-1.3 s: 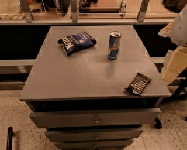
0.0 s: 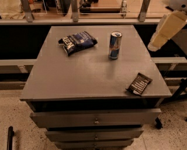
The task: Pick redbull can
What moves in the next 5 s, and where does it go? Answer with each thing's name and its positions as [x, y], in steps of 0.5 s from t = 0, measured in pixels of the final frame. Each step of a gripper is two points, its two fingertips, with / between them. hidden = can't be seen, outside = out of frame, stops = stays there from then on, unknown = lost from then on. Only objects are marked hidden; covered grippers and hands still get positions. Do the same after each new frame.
Red Bull can: [115, 45] [115, 45] [115, 45] [115, 45] [115, 45] [115, 45] [115, 45] [115, 45] [115, 45] [114, 44] [114, 36]
robot gripper: [151, 48]/[164, 2] [142, 51]/[155, 12] [133, 53]/[145, 22] [126, 53]/[138, 28] [123, 47]/[134, 24] [116, 43]/[126, 20] [111, 45]/[123, 22] [112, 48]/[124, 25] [110, 47]/[120, 28] [111, 42]/[117, 30] [110, 32]/[116, 22]

